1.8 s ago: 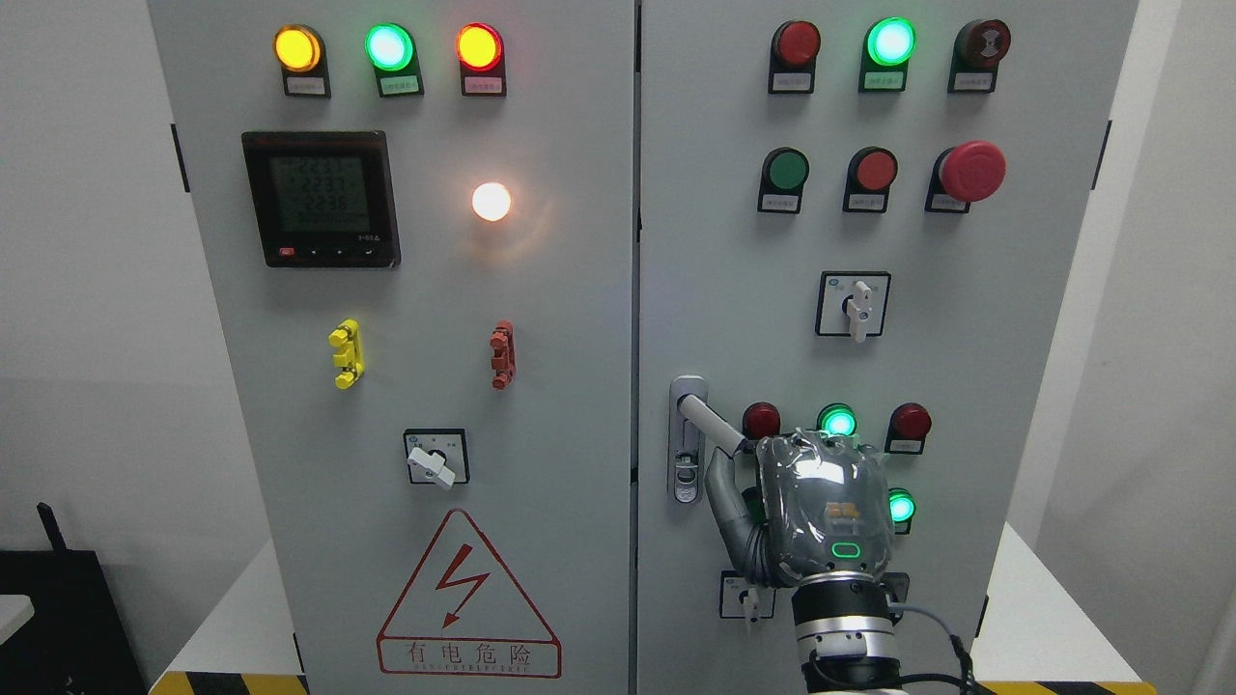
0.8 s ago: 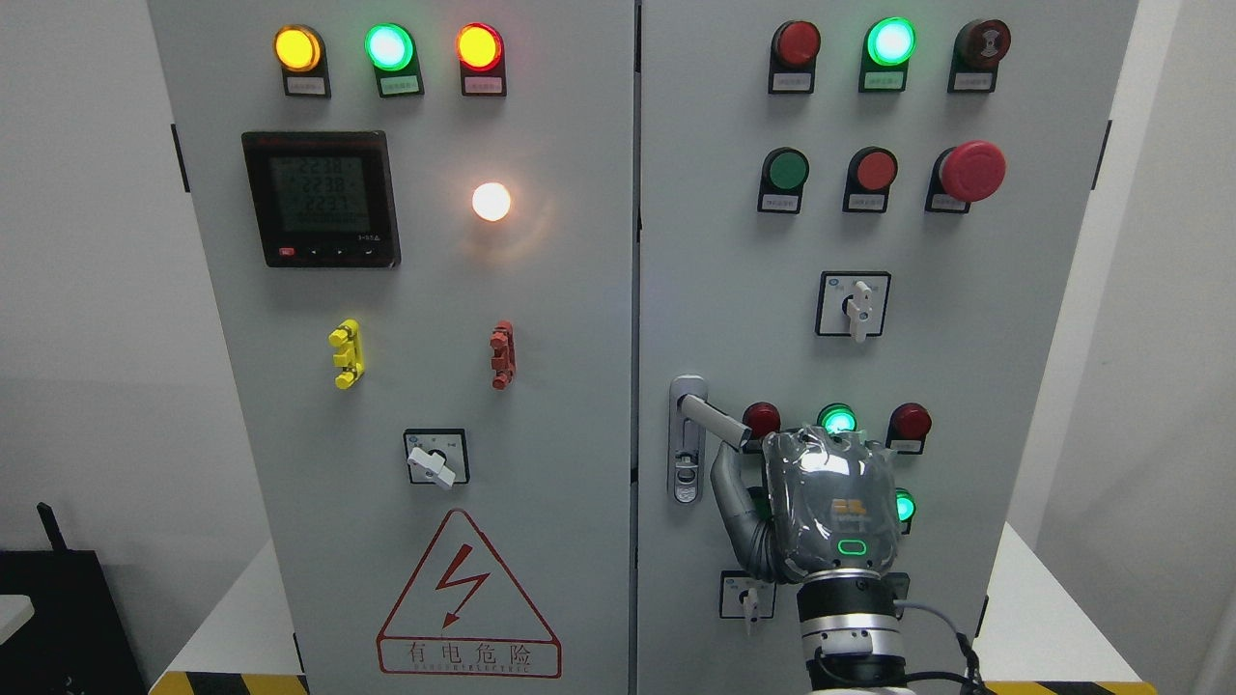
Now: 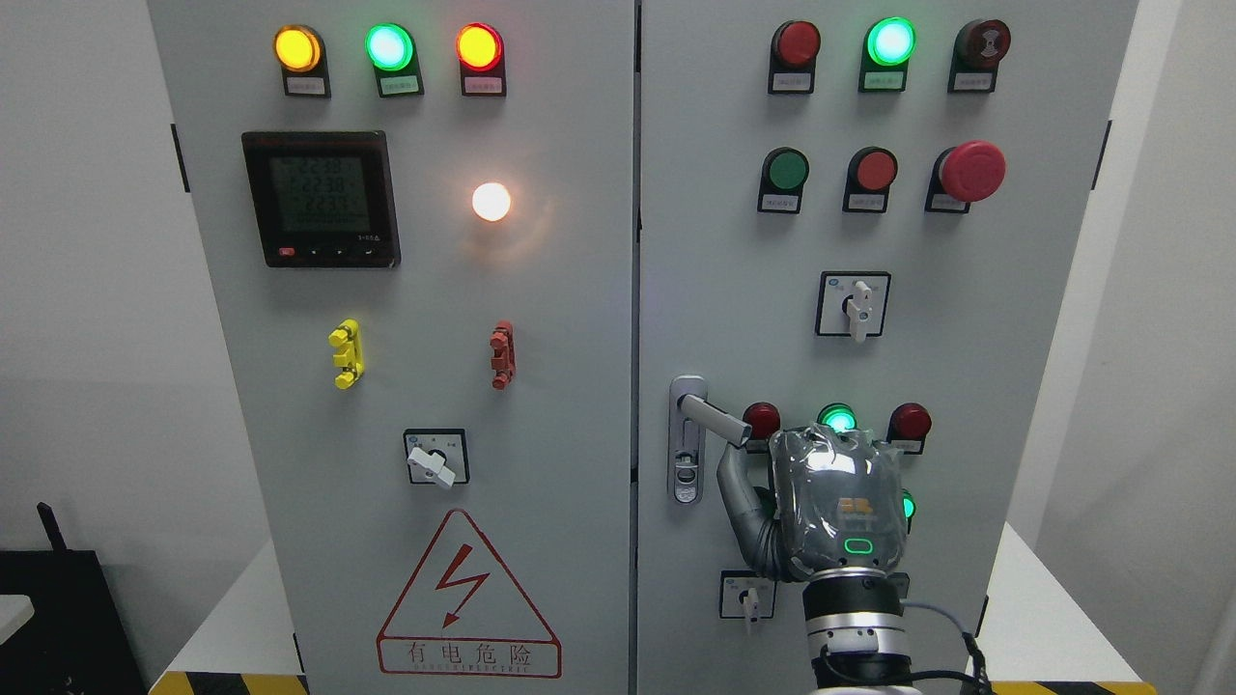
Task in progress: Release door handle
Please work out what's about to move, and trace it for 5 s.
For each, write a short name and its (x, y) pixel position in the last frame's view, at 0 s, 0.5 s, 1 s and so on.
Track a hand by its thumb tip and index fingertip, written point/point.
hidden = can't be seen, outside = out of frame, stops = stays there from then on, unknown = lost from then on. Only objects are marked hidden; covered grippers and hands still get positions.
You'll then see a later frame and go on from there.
robot hand: (732, 446)/(765, 440) (734, 446)/(767, 440) (734, 444)/(767, 438) (734, 442)/(767, 438) (737, 450)/(771, 448) (739, 458)/(775, 457) (759, 485)/(797, 482) (786, 509)/(827, 502) (819, 509)/(863, 497) (841, 490)/(876, 464) (827, 496)/(845, 440)

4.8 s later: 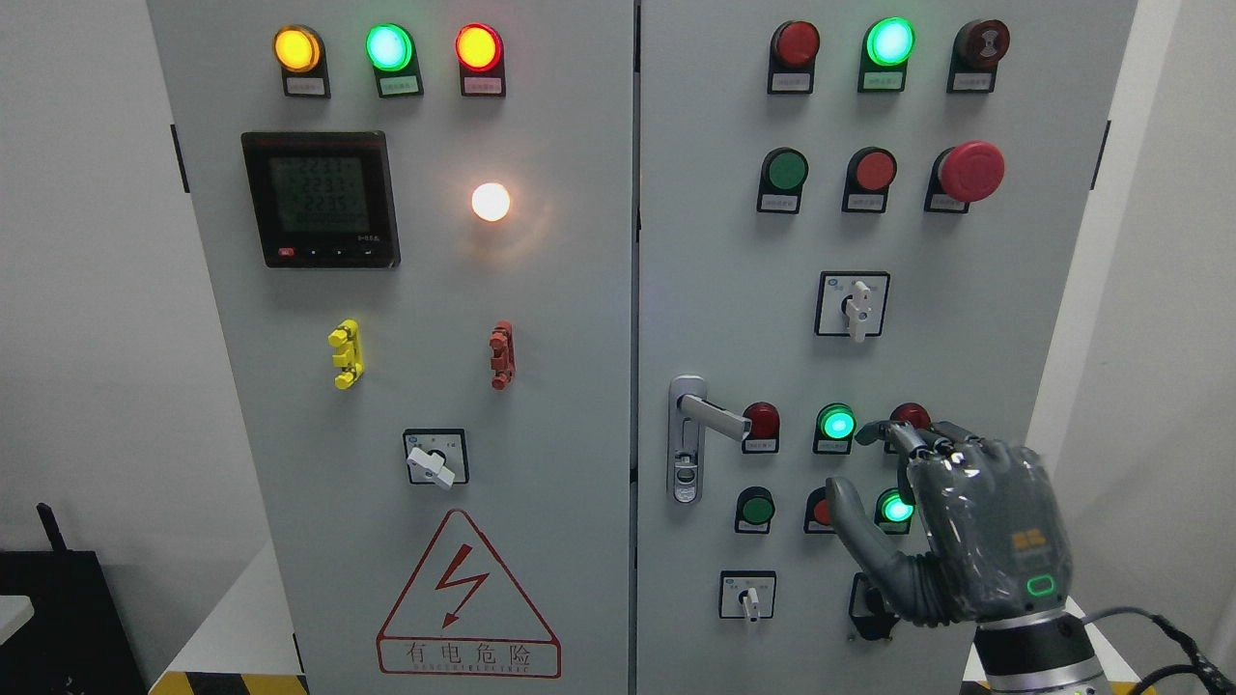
robot hand: (836, 481)/(859, 434) (811, 521)/(823, 450) (824, 521)/(823, 443) (831, 492)/(829, 425) (804, 480)/(810, 430) (778, 473)/(797, 438) (759, 462)/(784, 438) (755, 453)/(780, 431) (752, 444)/(777, 423) (746, 433)/(769, 414) (736, 422)/(759, 404)

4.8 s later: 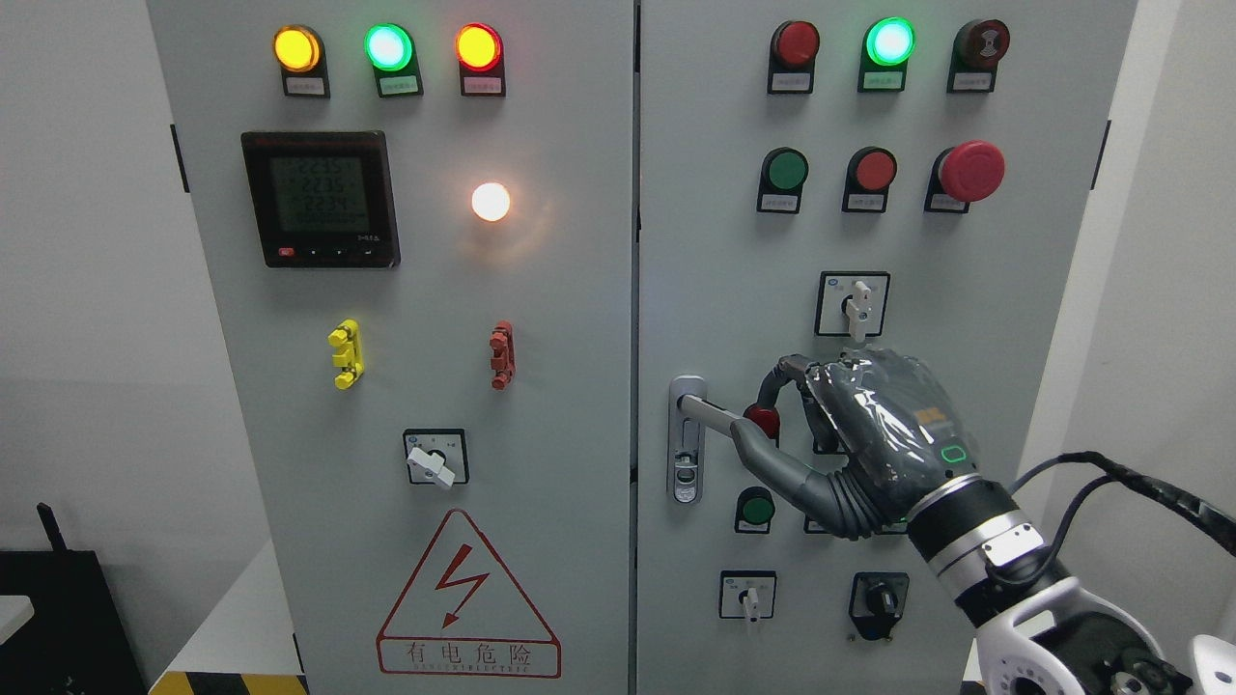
robot hand: (740, 425)/(761, 407) (730, 416)/(755, 399) (724, 413)/(751, 397) (720, 412)/(748, 398) (716, 411)/(745, 401) (708, 413)/(741, 404) stops

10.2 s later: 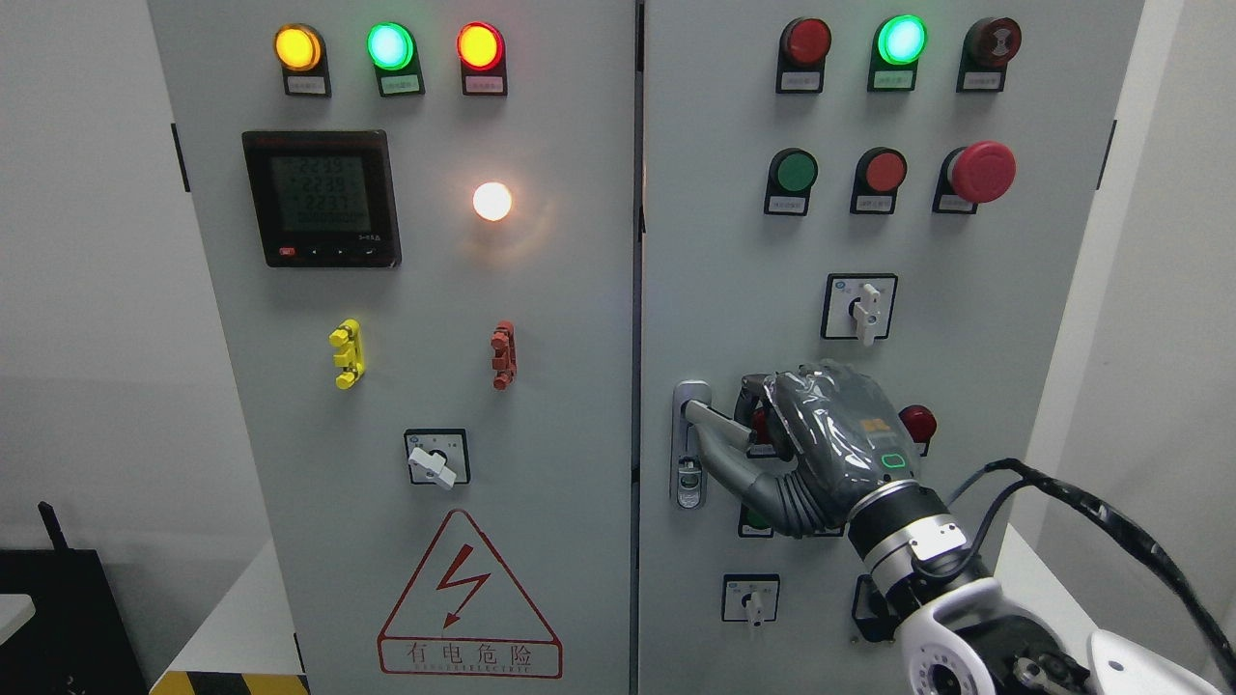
robot hand: (699, 427)/(742, 423) (699, 427)/(742, 423) (698, 427)/(742, 424) (697, 424)/(744, 427) (695, 419)/(747, 430) (695, 418)/(747, 430) (696, 417)/(747, 428) (698, 414)/(746, 425) (699, 408)/(743, 420) (696, 400)/(739, 413) (685, 393)/(727, 403)

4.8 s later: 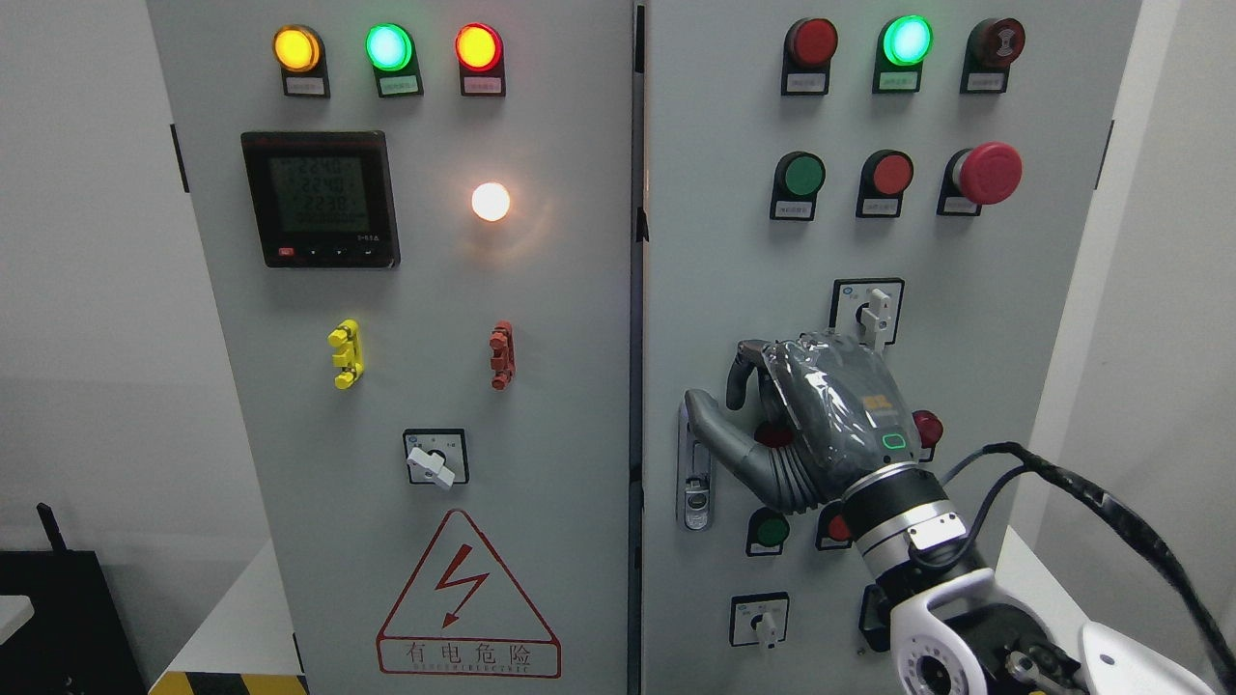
silver door handle: (726, 442) (731, 447) (737, 453) (742, 458) (750, 466) (761, 477) (777, 489) (794, 501) (820, 516) (847, 531) (865, 541)
grey cabinet door with buttons: (863, 334) (865, 334) (867, 334) (869, 334) (873, 334) (878, 335) (886, 336) (895, 336) (907, 336) (921, 336) (931, 336)
robot hand: (691, 394)/(734, 405) (675, 391)/(716, 399) (664, 399)/(706, 404) (667, 382)/(710, 385) (662, 374)/(707, 376) (668, 375)/(712, 376) (684, 375)/(730, 379) (702, 372)/(752, 383) (730, 372)/(781, 388) (778, 376)/(827, 397) (819, 380)/(867, 404)

